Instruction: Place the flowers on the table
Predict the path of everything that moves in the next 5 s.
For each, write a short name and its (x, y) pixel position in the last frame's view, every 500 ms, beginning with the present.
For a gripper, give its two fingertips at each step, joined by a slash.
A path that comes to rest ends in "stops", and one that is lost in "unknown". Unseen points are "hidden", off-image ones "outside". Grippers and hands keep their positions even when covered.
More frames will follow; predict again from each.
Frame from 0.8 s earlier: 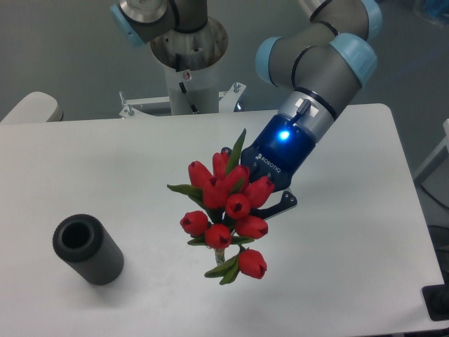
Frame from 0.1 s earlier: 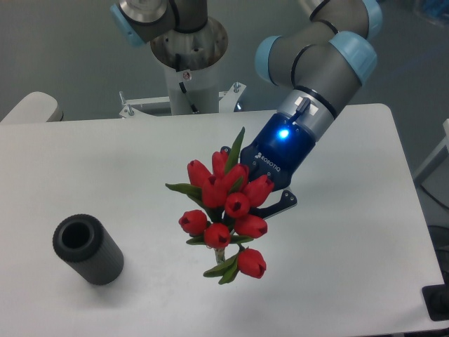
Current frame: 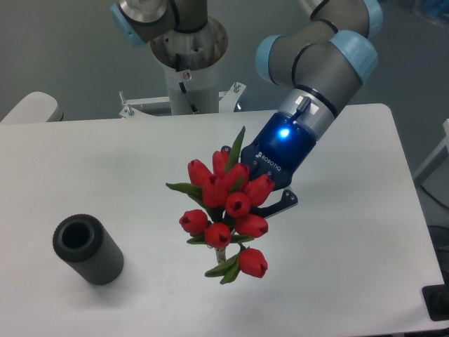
red tulip bouquet: (225, 209) (225, 209) (223, 211) (222, 211) (220, 213) (218, 205) (215, 202) (211, 206) stops
gripper: (229, 233)/(213, 220) (232, 232)/(216, 219) (239, 226)/(223, 216) (245, 219)/(231, 211) (241, 215)/(230, 206) (238, 203)/(230, 194) (231, 202)/(224, 192) (225, 202)/(218, 191) (225, 215)/(208, 190) (239, 230)/(217, 203) (228, 256)/(200, 224)

